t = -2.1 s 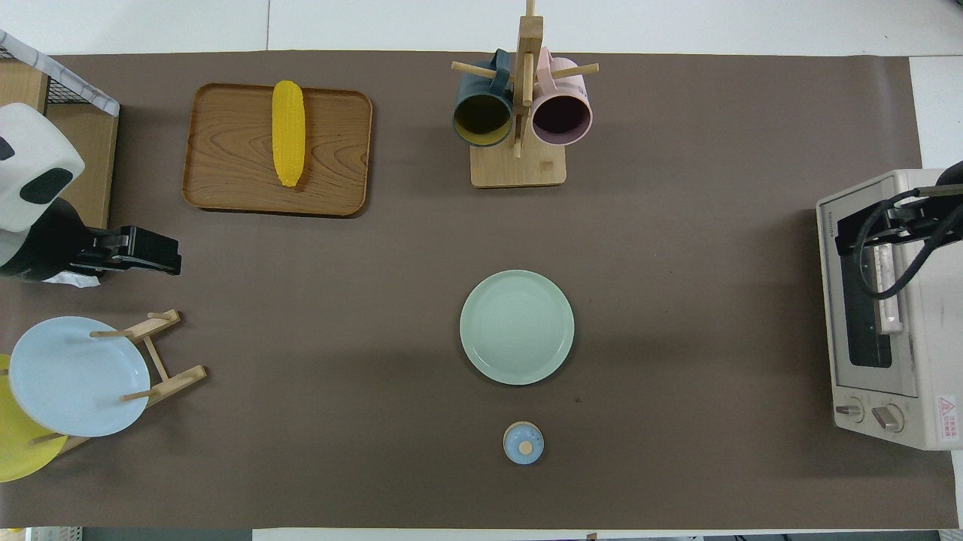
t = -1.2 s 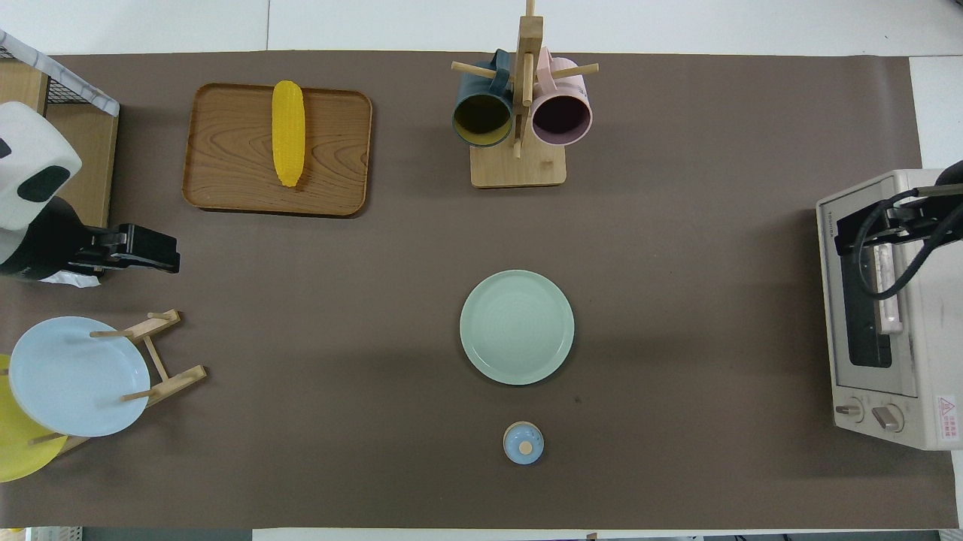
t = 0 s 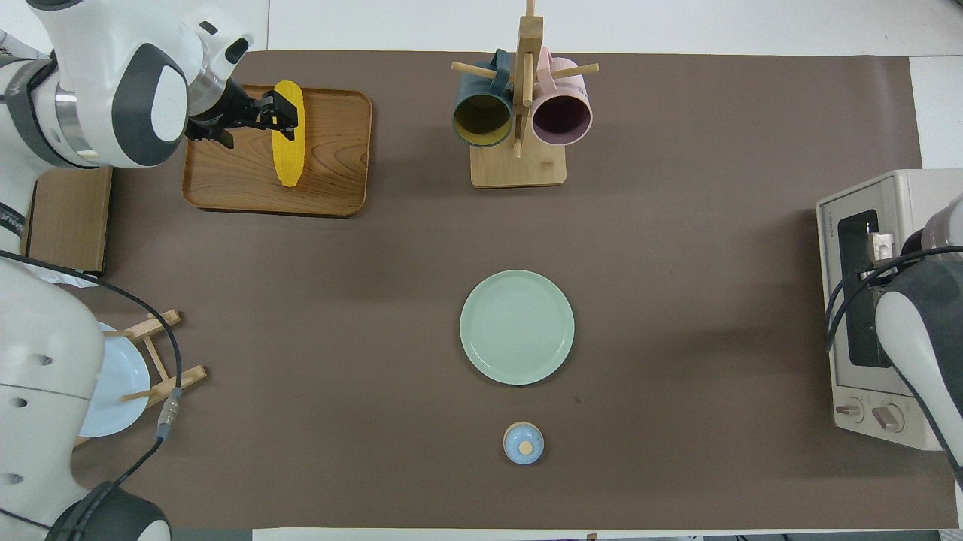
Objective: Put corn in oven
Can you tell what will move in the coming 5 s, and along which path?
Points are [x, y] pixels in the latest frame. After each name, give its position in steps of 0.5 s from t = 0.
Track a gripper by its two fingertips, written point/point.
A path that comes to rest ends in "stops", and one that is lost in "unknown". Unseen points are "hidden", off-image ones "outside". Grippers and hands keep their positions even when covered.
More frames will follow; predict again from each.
yellow corn cob: [289, 134] [289, 134] [289, 134] [289, 134] [289, 134] [287, 134] [279, 131] [357, 212] [455, 277] [505, 317] [515, 320]
toaster oven door: [868, 284] [868, 284] [864, 285] [859, 285] [843, 287] [828, 288] [816, 290] [796, 292] [781, 294] stops
robot's left gripper: [286, 131]/[230, 140] [277, 105]/[224, 111] [313, 129]/[265, 132] [311, 119]/[262, 122] [306, 119]/[268, 121] [301, 121]/[272, 122] [295, 120]/[262, 123] [365, 197]/[330, 204] [473, 253]/[438, 259] [518, 293]/[485, 297] [528, 298]/[497, 301]
robot's right gripper: [885, 283]/[884, 283] [882, 288]/[881, 288] [880, 288]/[880, 288] [864, 289]/[863, 289] [834, 290]/[833, 290] [800, 291]/[799, 291] [778, 291]/[777, 292] [748, 290]/[748, 290] [725, 291]/[725, 291] [702, 282]/[701, 282] [687, 268]/[686, 268]

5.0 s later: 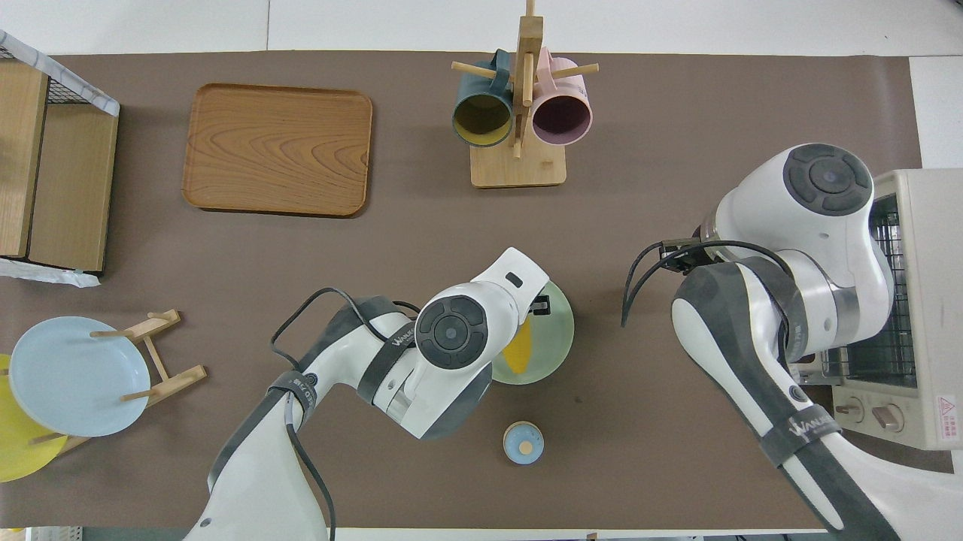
yellow corn cob: [516, 320] [518, 319] [521, 319] [521, 319] [521, 319] [521, 319] [521, 319] [521, 319] [536, 319] [562, 316] [604, 293]
light green plate: [516, 326] [516, 326] [516, 326] [516, 326] [516, 326] [516, 326] [516, 326] [516, 326] [531, 324] [558, 317] [612, 293]
robot's left gripper: [528, 298]/[497, 300] [529, 298]/[495, 300] [530, 297]/[477, 301] [452, 268]/[392, 275] [335, 221]/[269, 233] [170, 215]/[99, 221] [138, 261]/[58, 263] [140, 256]/[59, 256] [138, 253]/[56, 252] stops
robot's right gripper: [688, 268]/[687, 268] [688, 283]/[653, 285] [717, 311]/[674, 314] [721, 314]/[666, 319] [619, 326]/[568, 330] [485, 329]/[444, 331] [468, 325]/[437, 328] [474, 337]/[446, 341] [474, 339]/[471, 339] [503, 329]/[501, 329] [578, 299]/[576, 299]

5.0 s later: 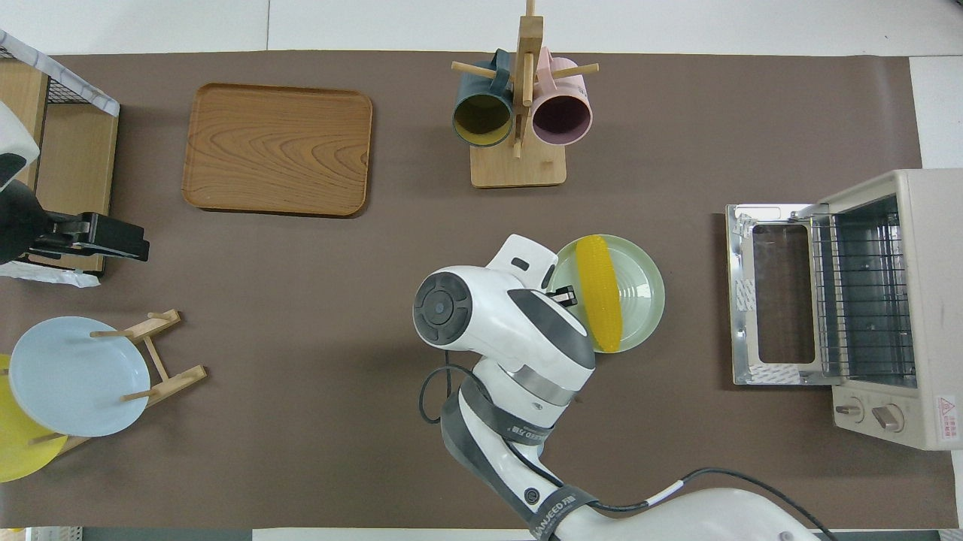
yellow corn cob: [599, 293] [695, 292] [787, 290] hidden hidden hidden hidden hidden hidden hidden [871, 289]
light green plate: [606, 293] [699, 293] [788, 293] hidden hidden hidden hidden hidden hidden hidden [867, 289]
robot's right gripper: [574, 300]/[572, 300] [660, 300]/[658, 301] [720, 299]/[718, 300] [782, 294]/[779, 294] [795, 297]/[793, 297] [810, 298]/[800, 299] [814, 299]/[803, 300] [824, 294]/[811, 296] [813, 291]/[799, 293] [771, 287]/[766, 287] [712, 307]/[711, 307]

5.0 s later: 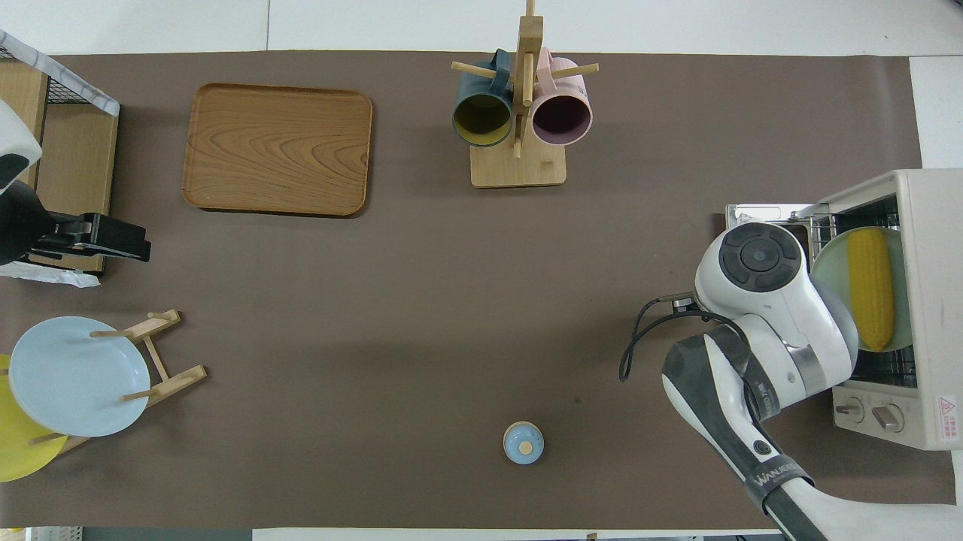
toaster oven door: [779, 295] [779, 295] [779, 295] [779, 295] [800, 291] [861, 286] stops
robot's right gripper: [712, 305]/[711, 305] [714, 330]/[714, 330] [721, 337]/[720, 337] [727, 337]/[727, 337] [760, 325]/[759, 325] [852, 299]/[852, 299] [904, 298]/[903, 298] [893, 276]/[892, 276] [853, 269]/[847, 271] [894, 262]/[827, 276] [900, 256]/[817, 270]

